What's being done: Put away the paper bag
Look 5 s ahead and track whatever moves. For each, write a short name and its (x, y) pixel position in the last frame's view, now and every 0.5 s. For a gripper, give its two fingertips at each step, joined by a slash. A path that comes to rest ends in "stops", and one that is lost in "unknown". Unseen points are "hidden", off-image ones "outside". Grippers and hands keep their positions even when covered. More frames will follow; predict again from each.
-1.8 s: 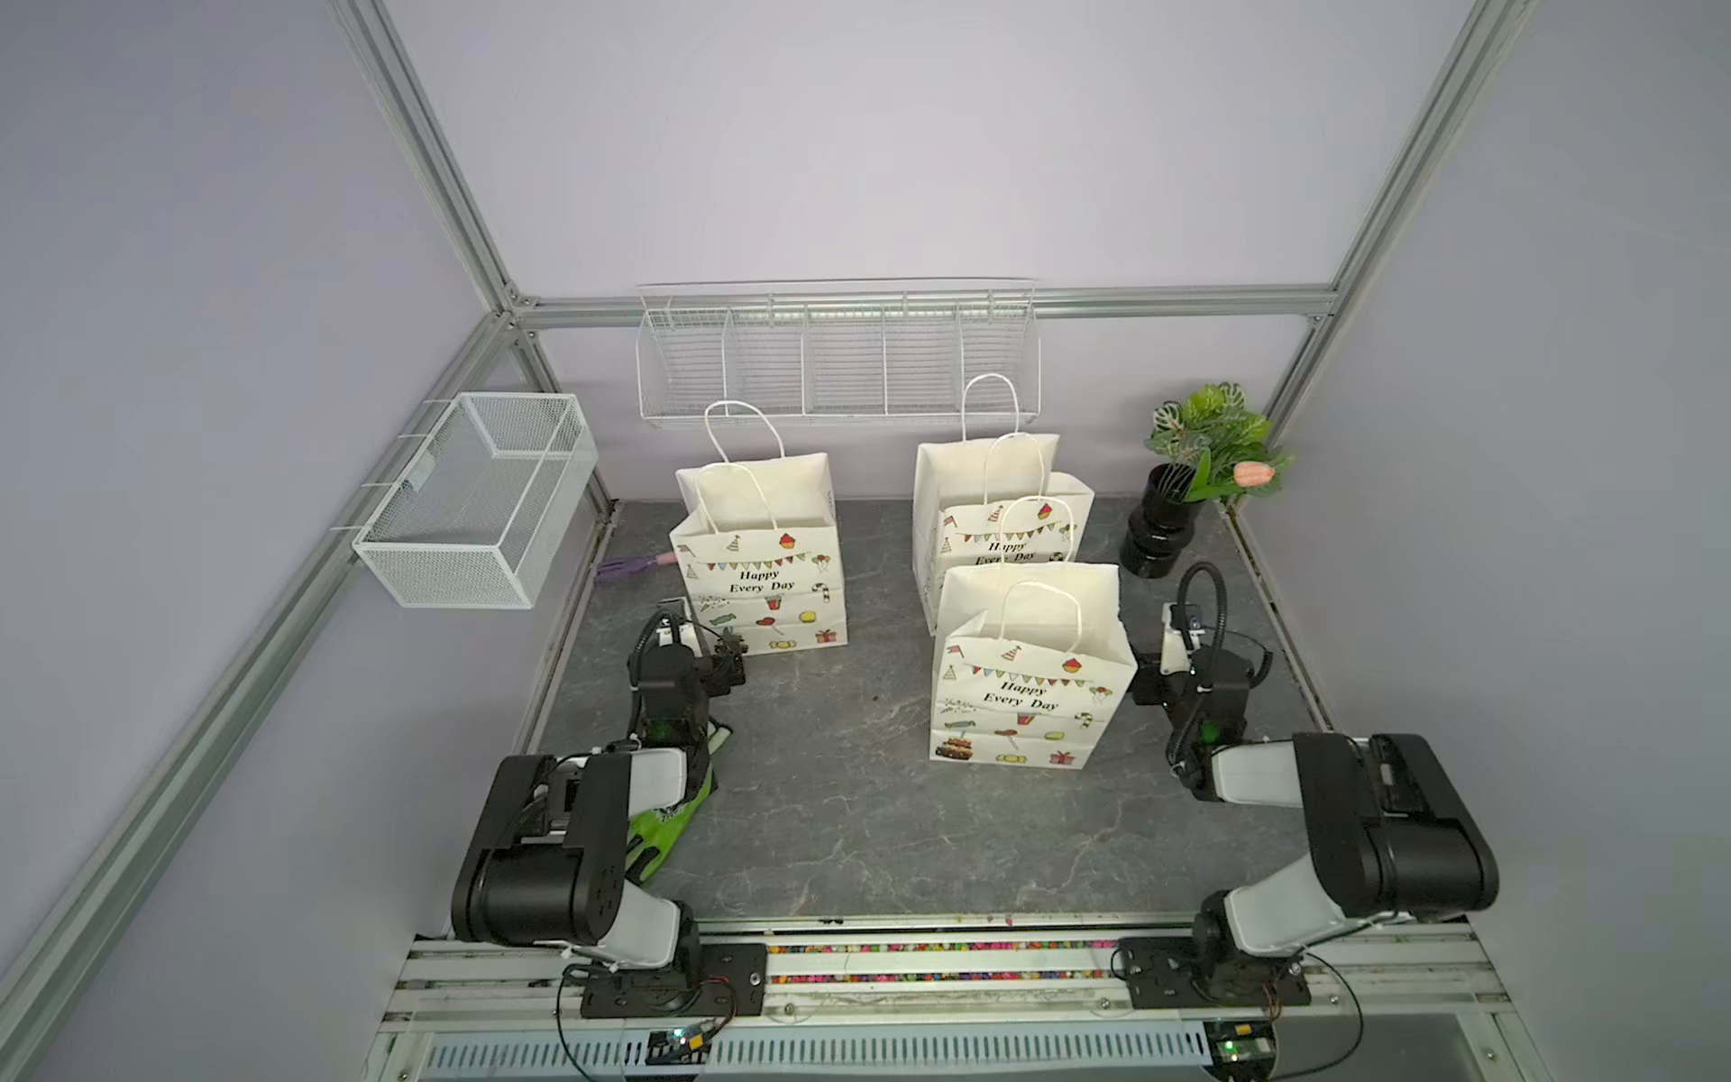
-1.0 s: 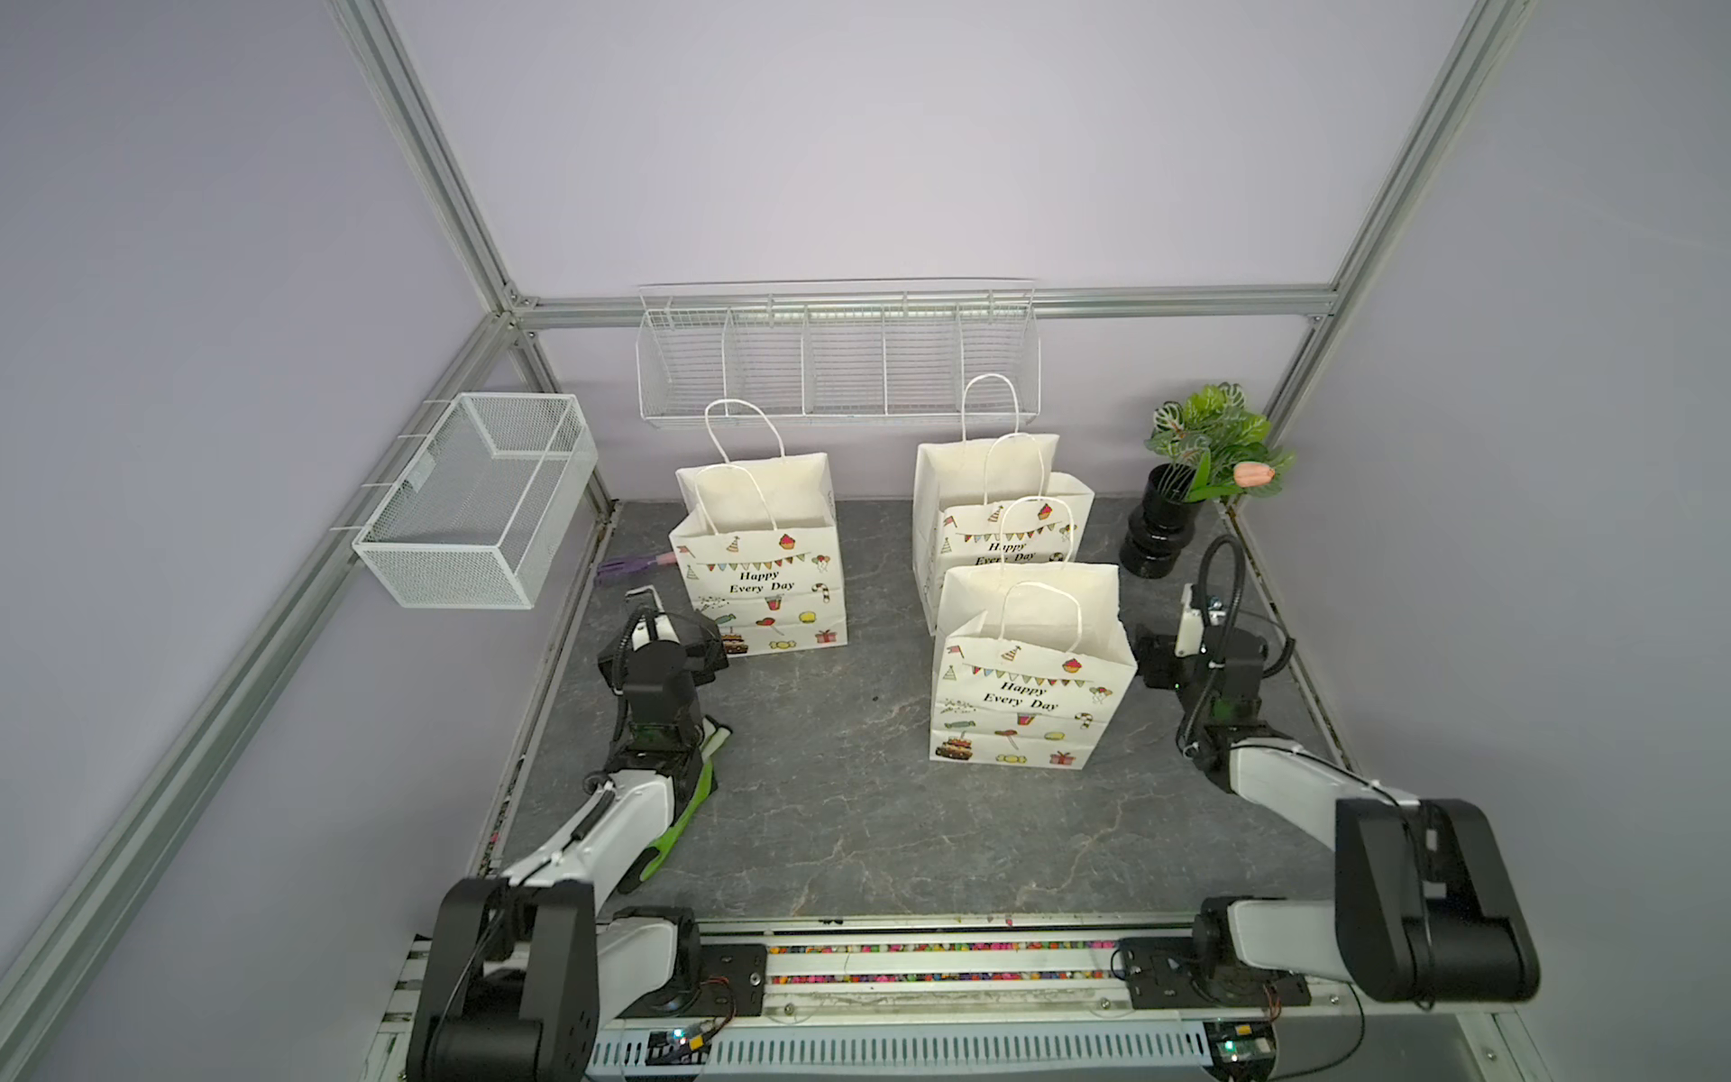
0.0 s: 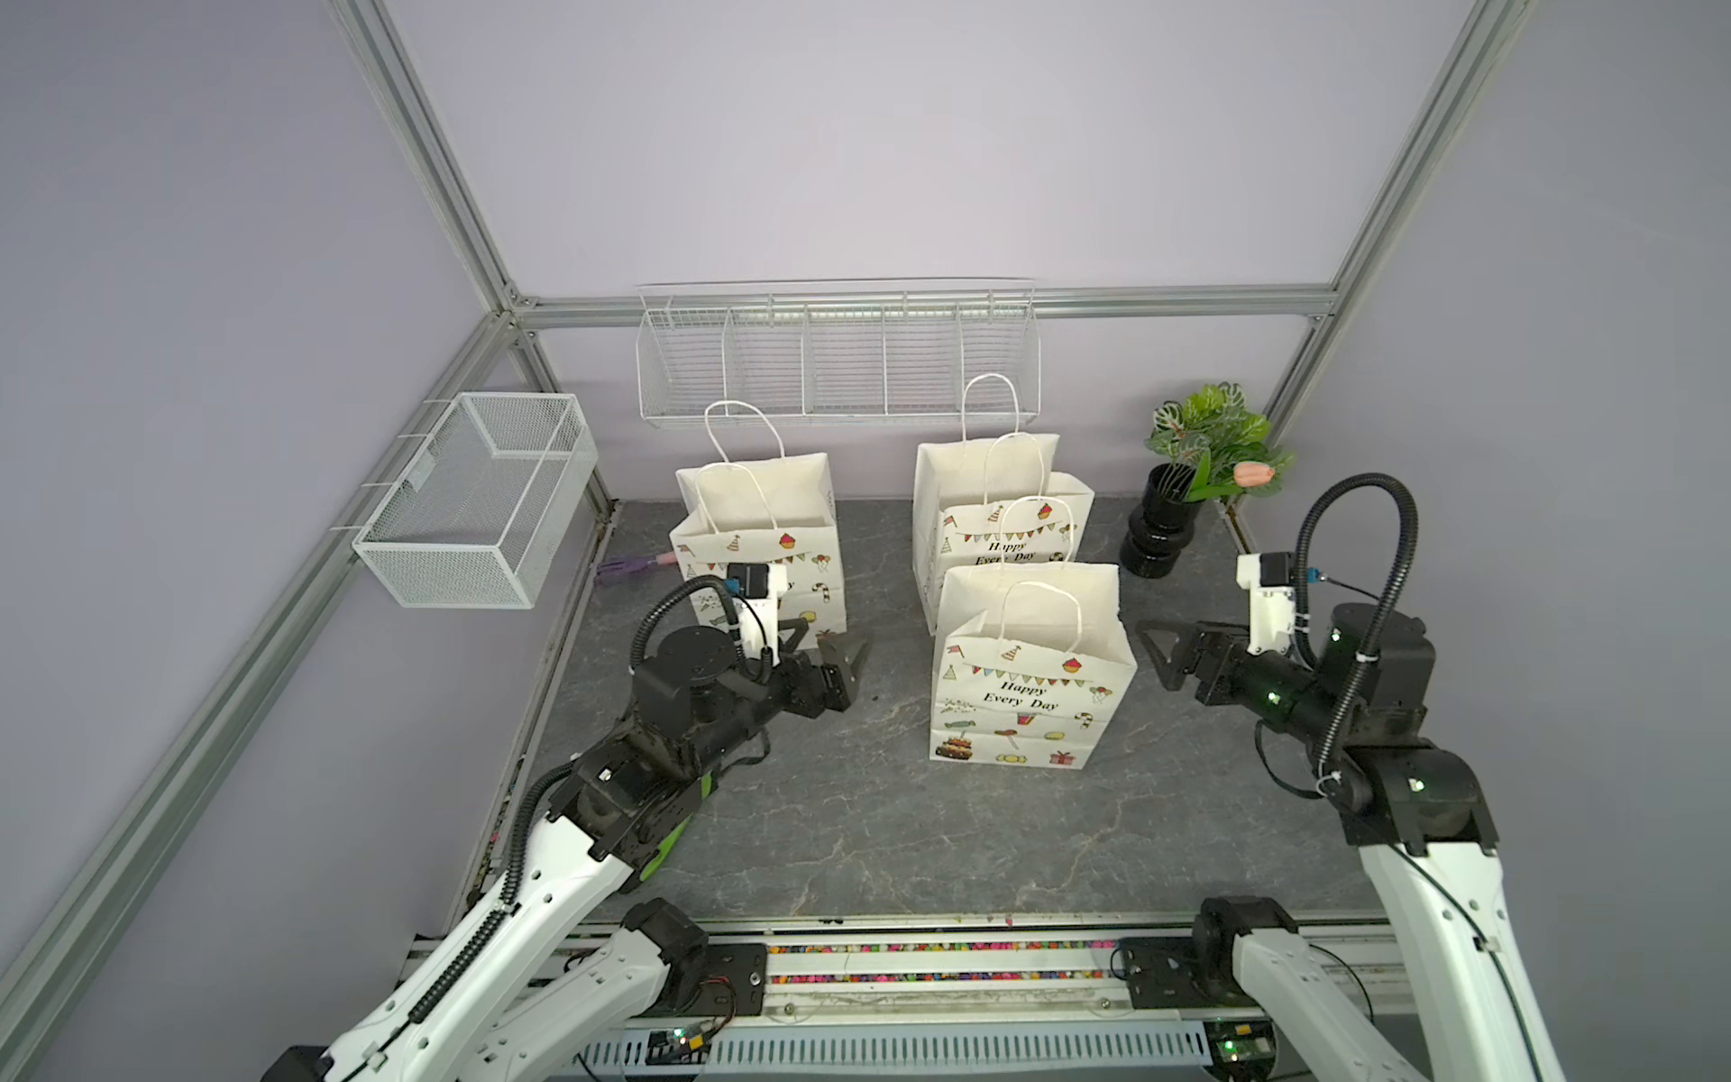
white Happy Every Day paper bag: (1028, 668) (1028, 668) (1028, 668) (1026, 668) (1020, 666) (1007, 655) (1011, 649) (1047, 664) (1021, 681) (999, 689) (992, 660)
robot's left gripper: (809, 622)/(871, 633) (880, 647)/(946, 678) (883, 648)/(950, 681) (883, 648)/(949, 681) (883, 648)/(950, 681) (878, 648)/(945, 681) (848, 650)/(917, 682) (868, 648)/(926, 684) (885, 628)/(921, 662) (909, 652)/(923, 676) (914, 661)/(914, 662)
robot's right gripper: (1140, 623)/(1192, 629) (1110, 657)/(1157, 654) (1104, 678)/(1149, 672) (1087, 669)/(1131, 661) (1068, 662)/(1109, 654) (1068, 661)/(1090, 655) (1078, 645)/(1080, 644) (1080, 625)/(1081, 624) (1085, 644)/(1085, 644) stops

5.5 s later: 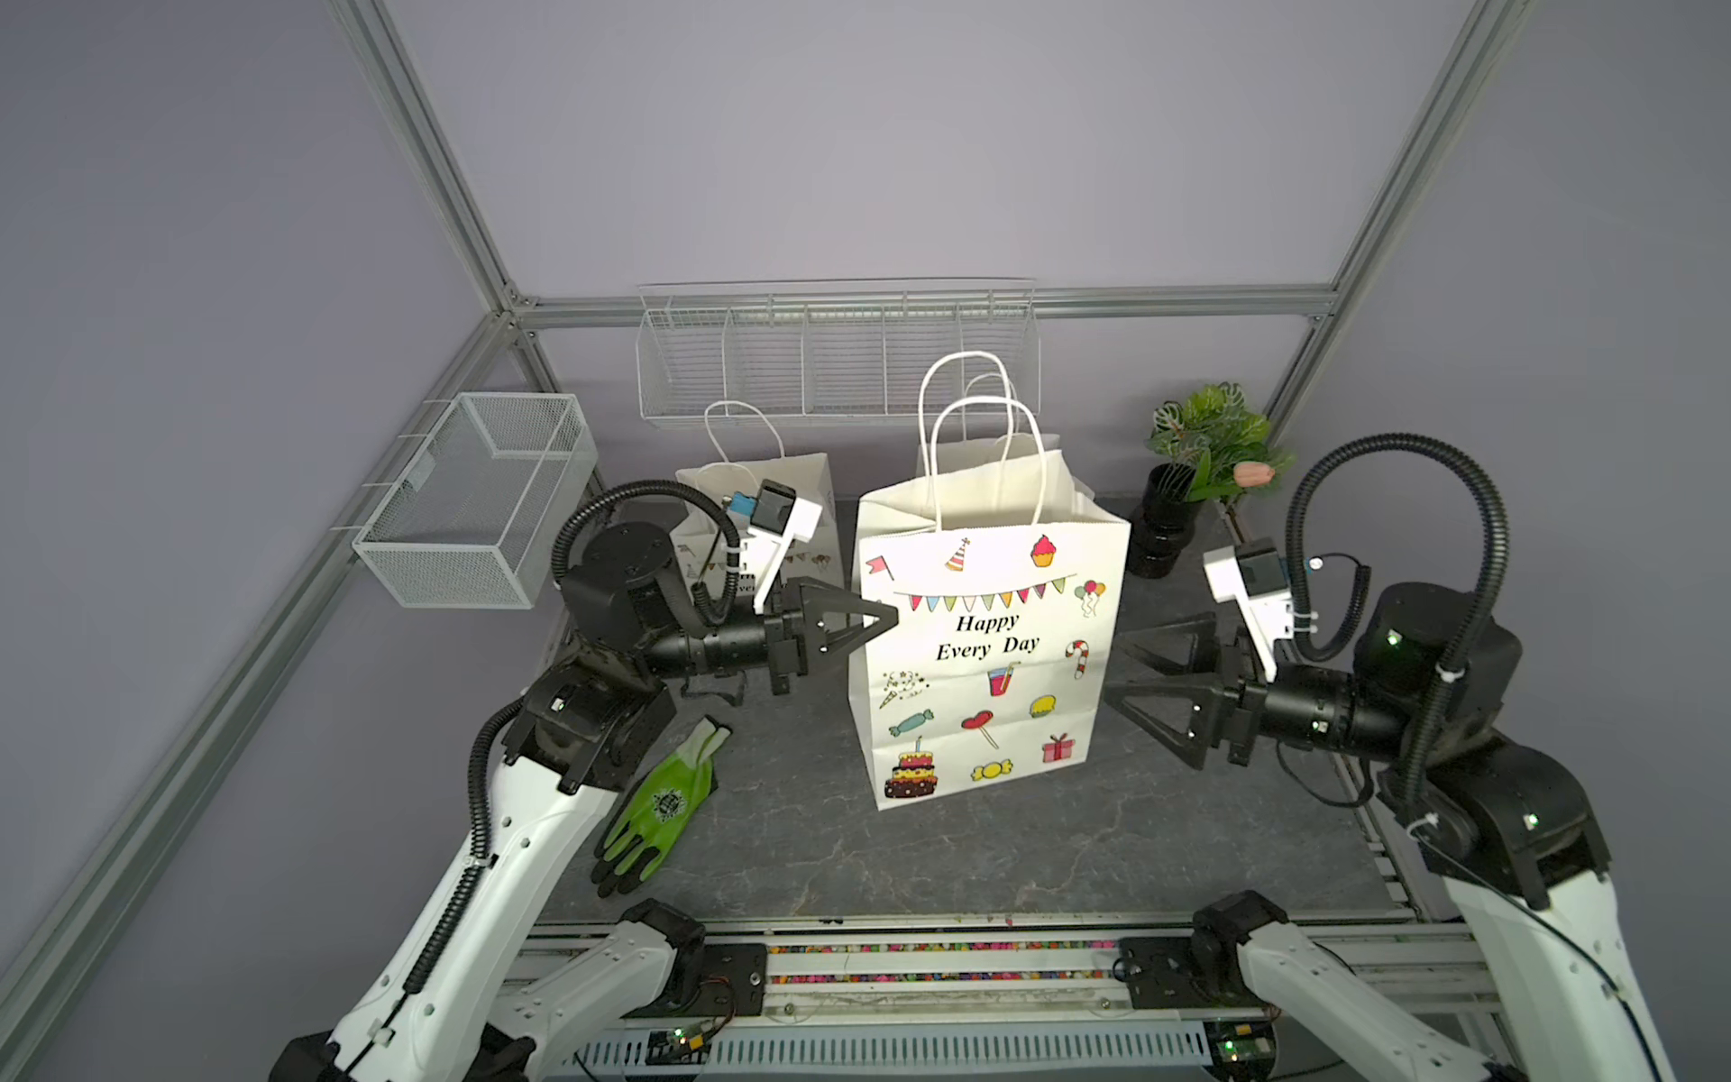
robot's left gripper: (893, 615)/(893, 615) (874, 585)/(873, 586) (868, 592)/(868, 592) (860, 589)/(860, 589) (860, 587)/(860, 587) (869, 578)/(869, 578) (872, 580)/(872, 580) (874, 586)/(874, 587) (870, 567)/(874, 606) (844, 609)/(859, 651) (885, 621)/(893, 643)
robot's right gripper: (1105, 689)/(1118, 646) (1107, 693)/(1121, 649) (1116, 696)/(1094, 649) (1119, 730)/(1102, 683) (1083, 706)/(1072, 673) (1056, 681)/(1043, 649) (1059, 667)/(1051, 630) (1041, 633)/(1040, 618) (1044, 619)/(1045, 618) (1061, 613)/(1061, 612) (1045, 605)/(1045, 604)

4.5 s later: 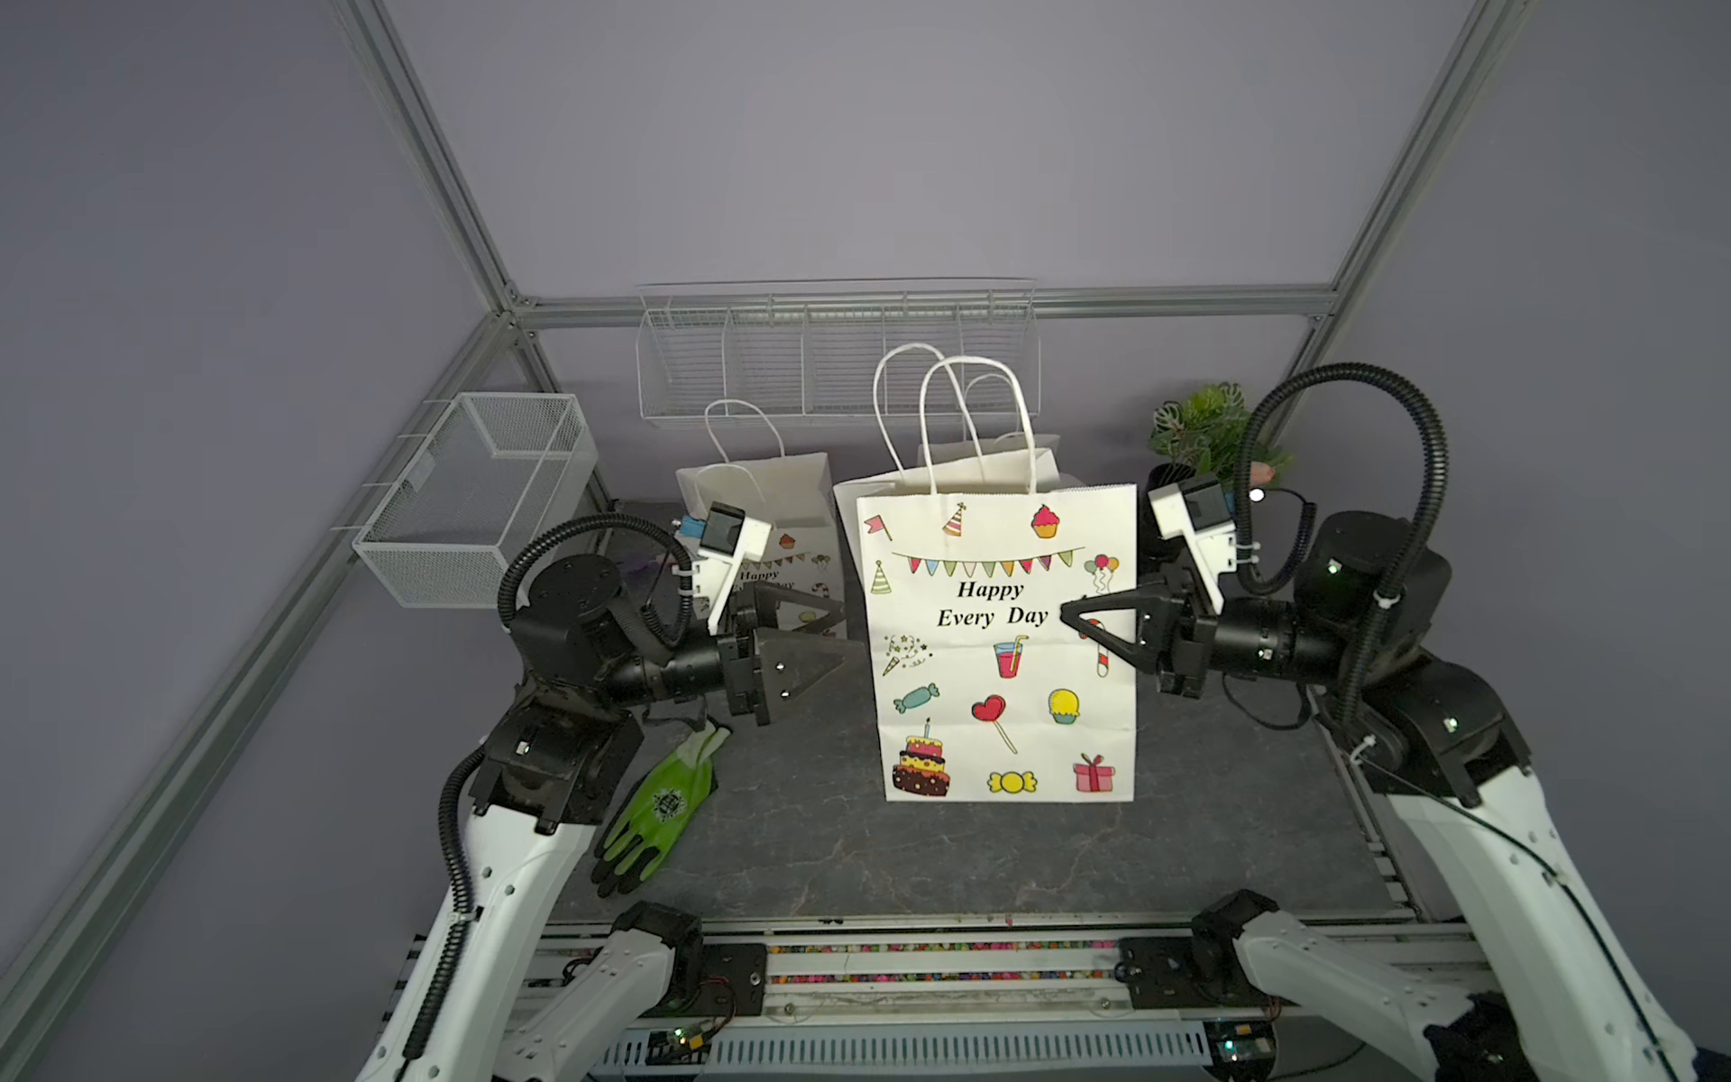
white Happy Every Day paper bag: (993, 619) (976, 622) (955, 641) (966, 656) (966, 635) stops
robot's left gripper: (844, 609)/(859, 651) (885, 621)/(893, 643) (884, 623)/(888, 631) (881, 644)/(881, 644) (871, 591)/(870, 591) stops
robot's right gripper: (1061, 613)/(1062, 612) (1045, 605)/(1045, 604) (1015, 632)/(1015, 629) (1059, 663)/(1066, 613) (1123, 661)/(1126, 604) (1110, 606)/(1130, 566) (1091, 654)/(1072, 595) (1071, 645)/(1067, 630) (1081, 662)/(1070, 614) (1066, 675)/(1058, 640) (1058, 664)/(1056, 635)

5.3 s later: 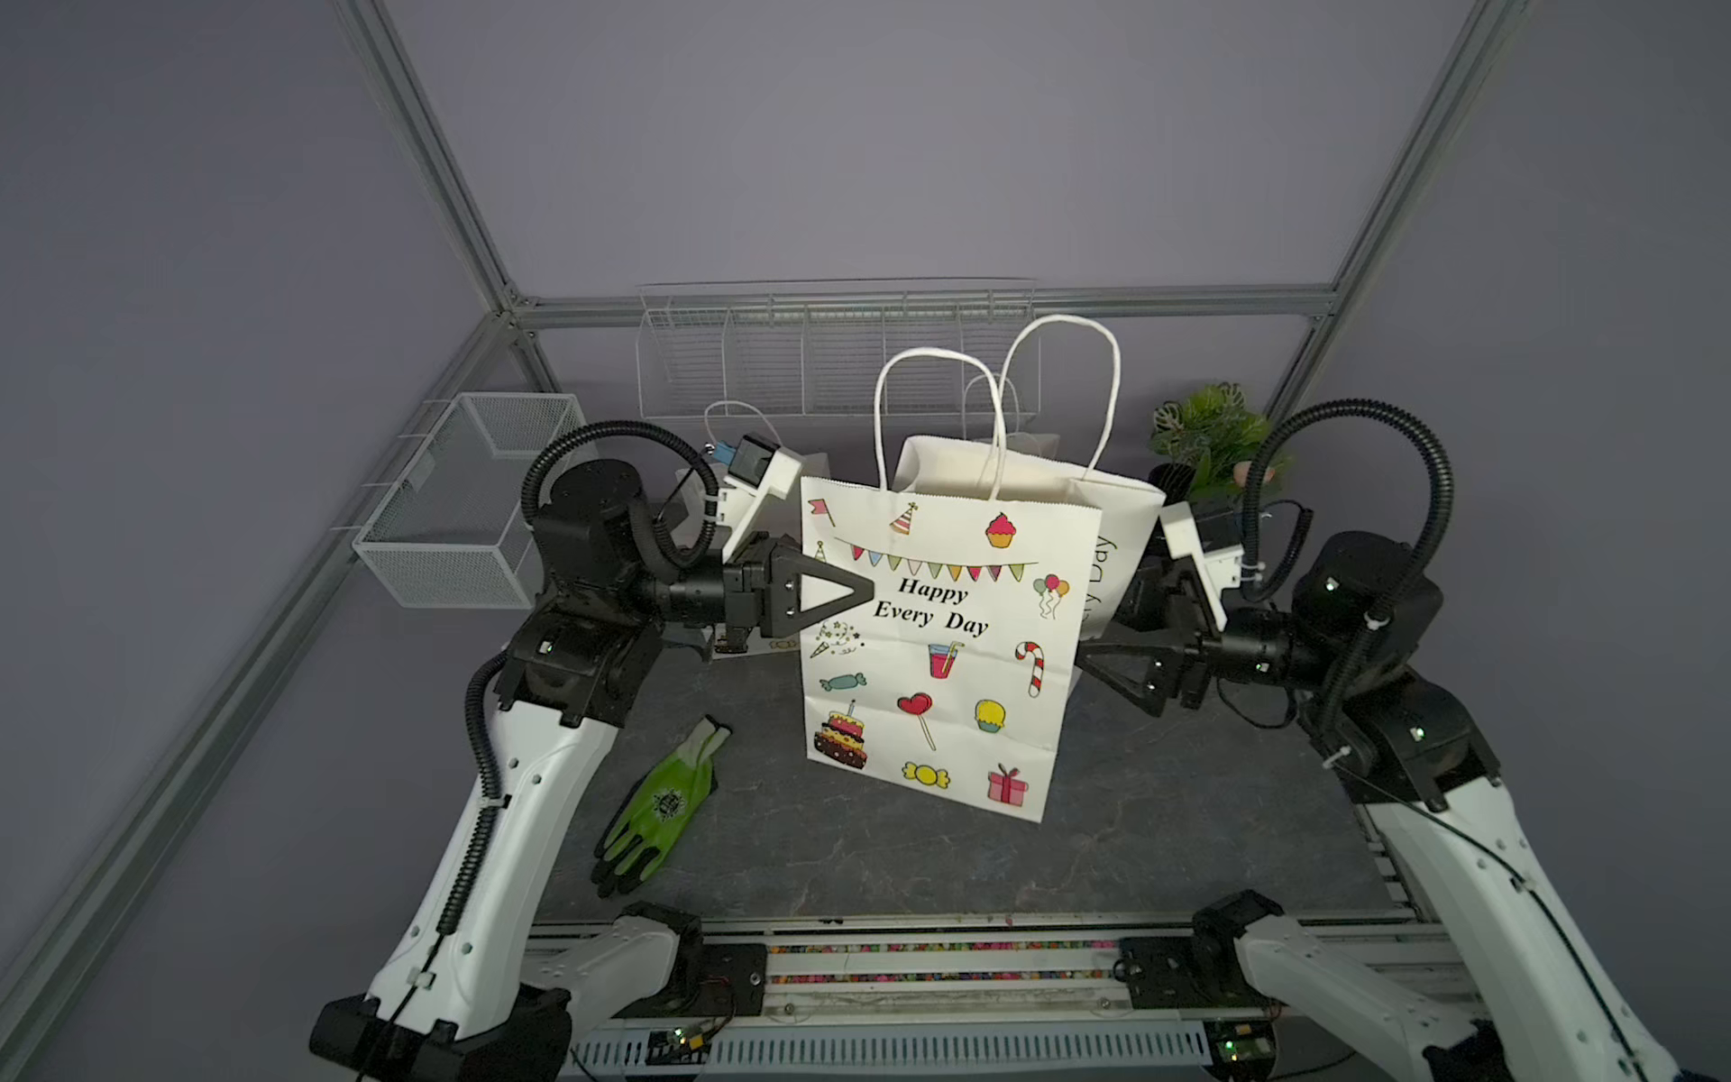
white Happy Every Day paper bag: (966, 619) (957, 613) (949, 608) (948, 606) (951, 602) (963, 589) (976, 577) (967, 577) (971, 588) stops
robot's left gripper: (870, 591)/(870, 591) (879, 585)/(879, 585) (884, 572)/(884, 573) (885, 571)/(885, 572) (865, 556)/(876, 571) (811, 525)/(842, 563) (846, 541)/(852, 605) (869, 576)/(874, 597) (855, 553)/(882, 605) (841, 513)/(862, 579) (853, 507)/(863, 573)
robot's right gripper: (1066, 647)/(1065, 595) (1087, 616)/(1069, 565) (1038, 591)/(1036, 544) (1007, 573)/(1013, 555) (1014, 569)/(1015, 568) (1039, 536)/(1038, 536) (1048, 514)/(1046, 513) (1030, 512)/(1028, 511) stops

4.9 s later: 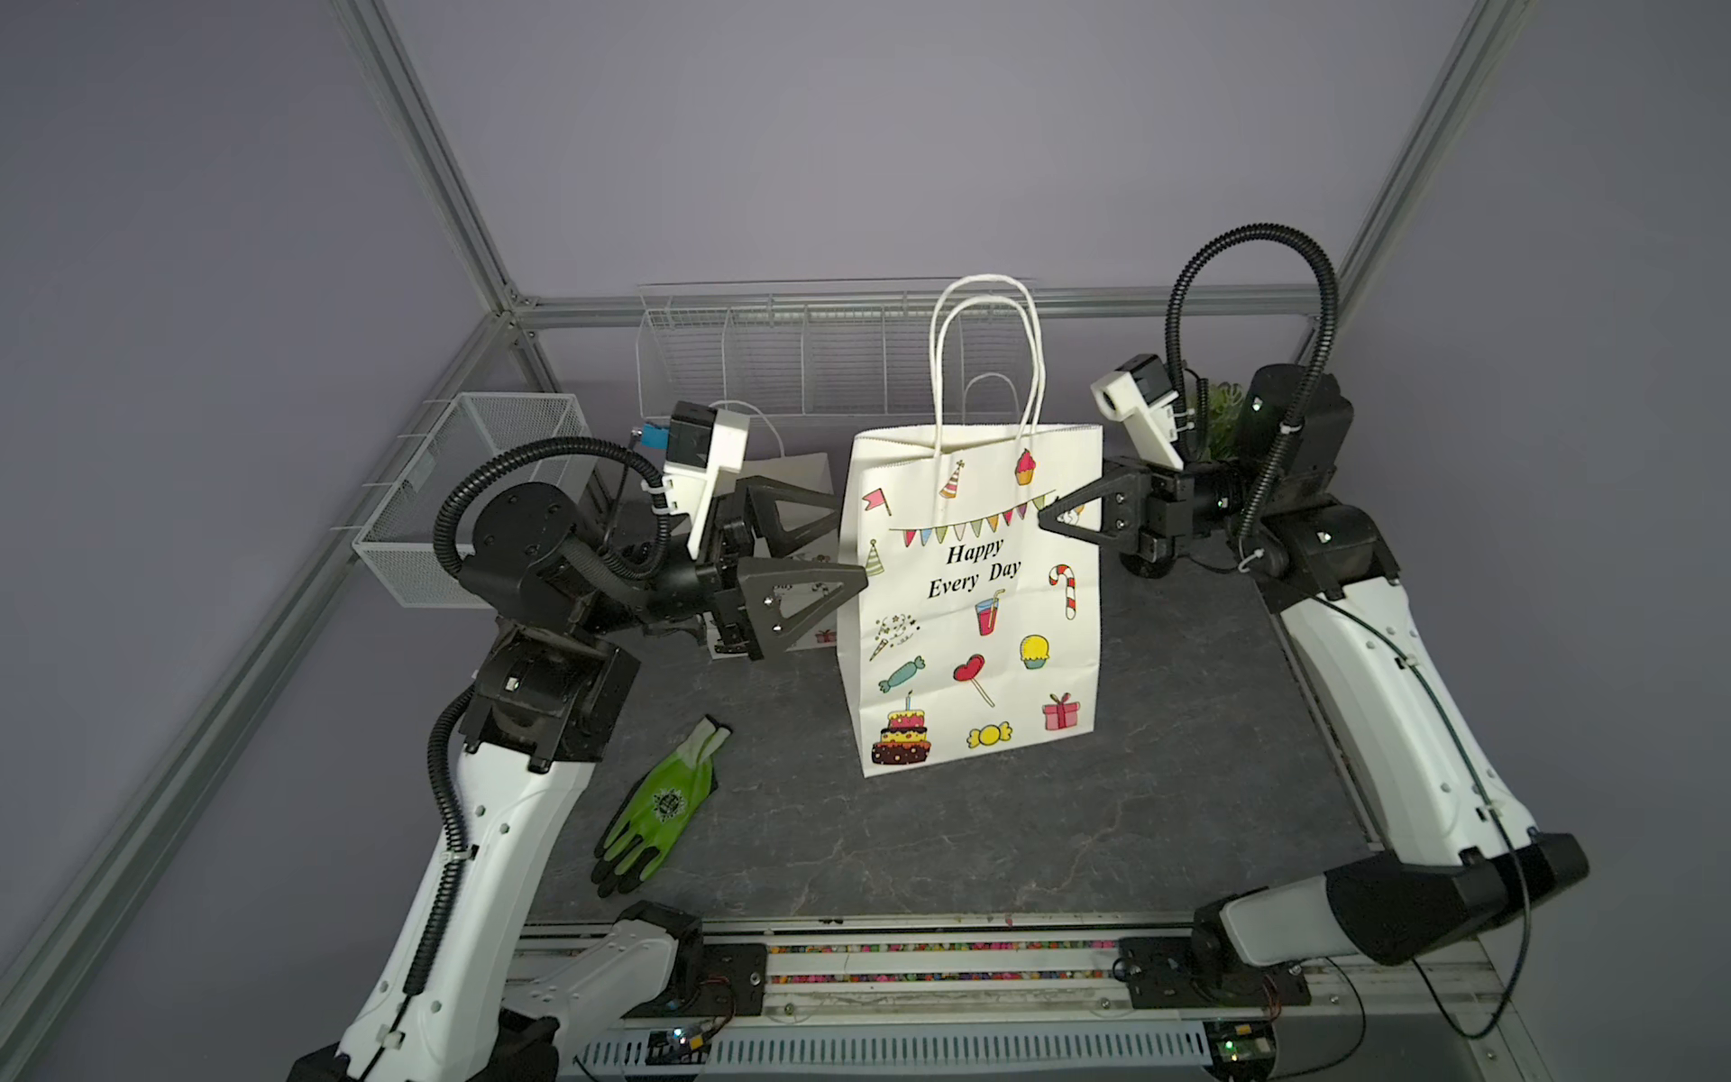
robot's left gripper: (853, 510)/(861, 578) (853, 513)/(875, 560) (864, 535)/(870, 543) (861, 537)/(883, 579) (770, 533)/(816, 584) (837, 578)/(853, 635) (895, 585)/(911, 617) (909, 568)/(916, 576) (885, 554)/(897, 568) (884, 543)/(896, 558) (755, 527)/(821, 575)
robot's right gripper: (1037, 522)/(1036, 522) (1022, 534)/(1021, 533) (1007, 547)/(1007, 547) (1048, 553)/(1047, 552) (1072, 513)/(1071, 512) (1064, 487)/(1062, 486) (1043, 497)/(1042, 496) (1026, 522)/(1026, 521) (1047, 534)/(1047, 533) (1053, 539)/(1053, 538) (1084, 519)/(1083, 518)

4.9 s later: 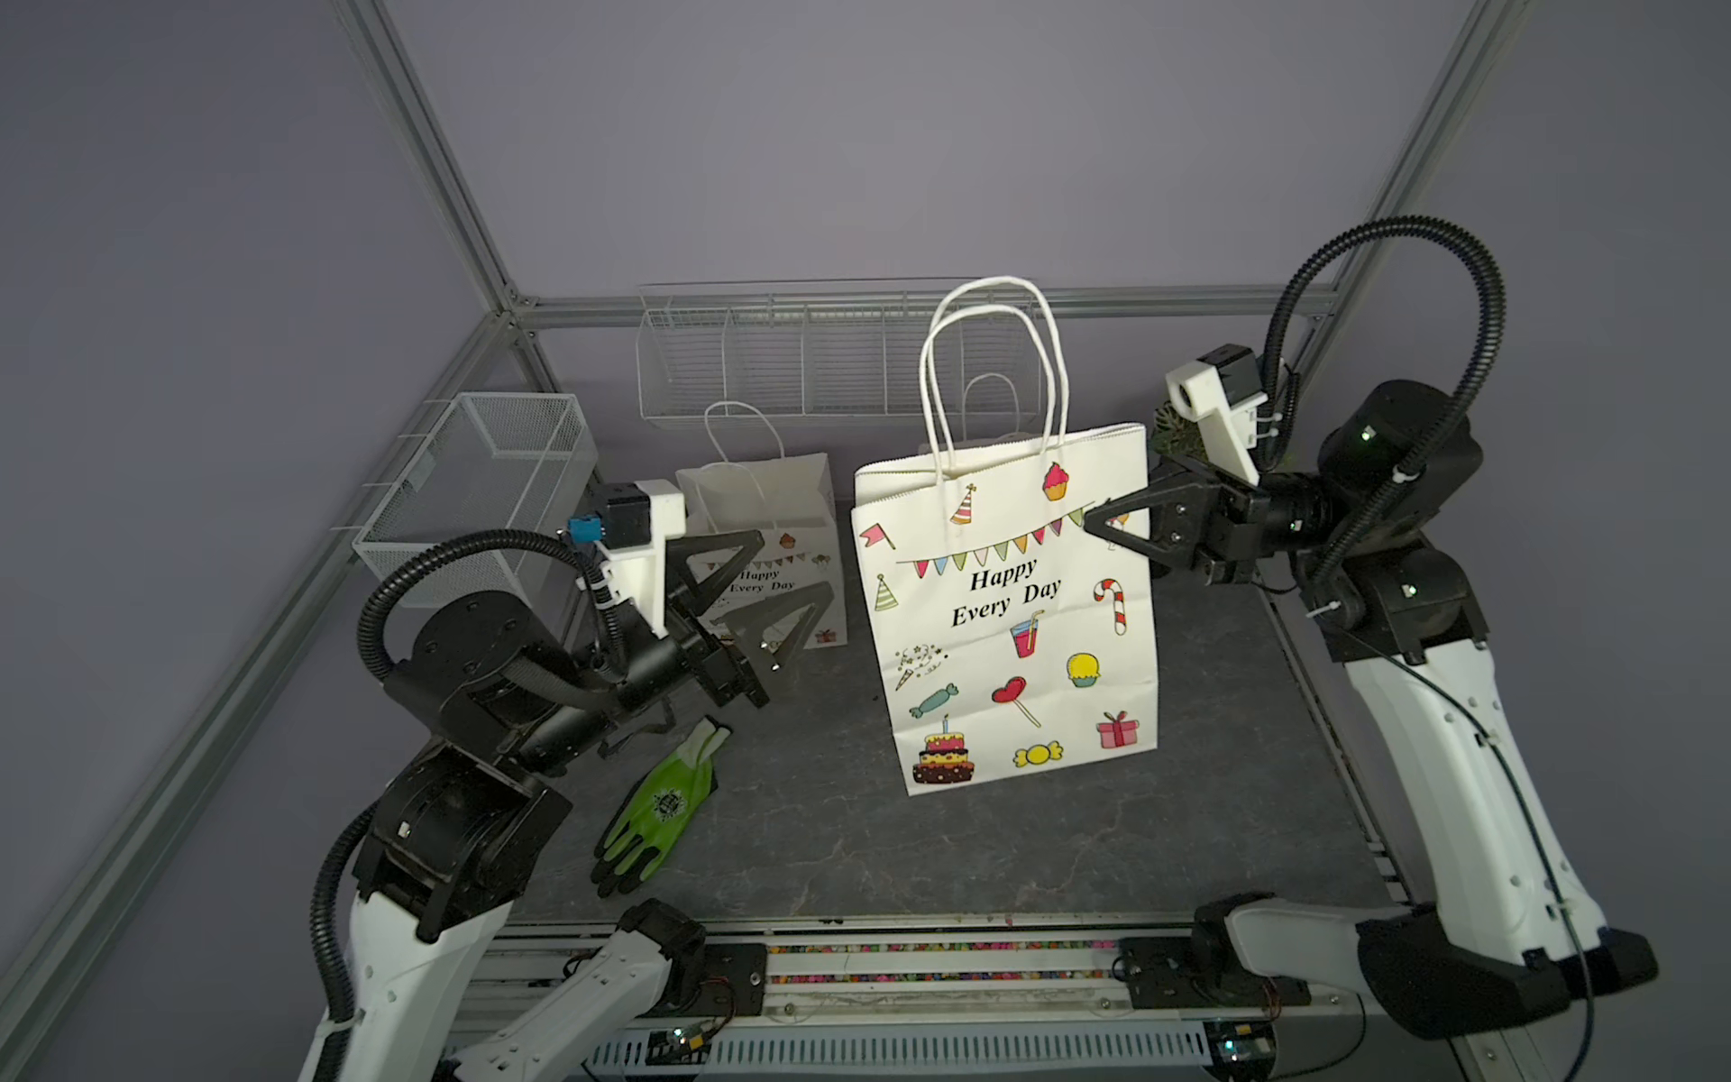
white Happy Every Day paper bag: (1009, 603) (978, 551) (966, 530) (957, 537) (945, 538) (941, 530) (941, 525) (939, 528) (952, 530) (963, 573) (968, 601)
robot's left gripper: (766, 535)/(829, 586) (813, 511)/(856, 555) (785, 523)/(818, 576) (813, 525)/(837, 575) (848, 535)/(863, 564) (878, 543)/(883, 552) (879, 530)/(879, 530) (882, 531)/(882, 531) (882, 543)/(883, 543) (882, 583)/(882, 583) (892, 601)/(892, 601)
robot's right gripper: (1082, 522)/(1081, 521) (1042, 456)/(1040, 455) (1009, 439)/(1008, 439) (1001, 447)/(999, 447) (992, 453)/(991, 453) (992, 450)/(991, 450) (1043, 500)/(1017, 486) (1015, 555)/(1010, 543) (1049, 554)/(1057, 517) (1046, 533)/(1030, 501) (1050, 571)/(1011, 531)

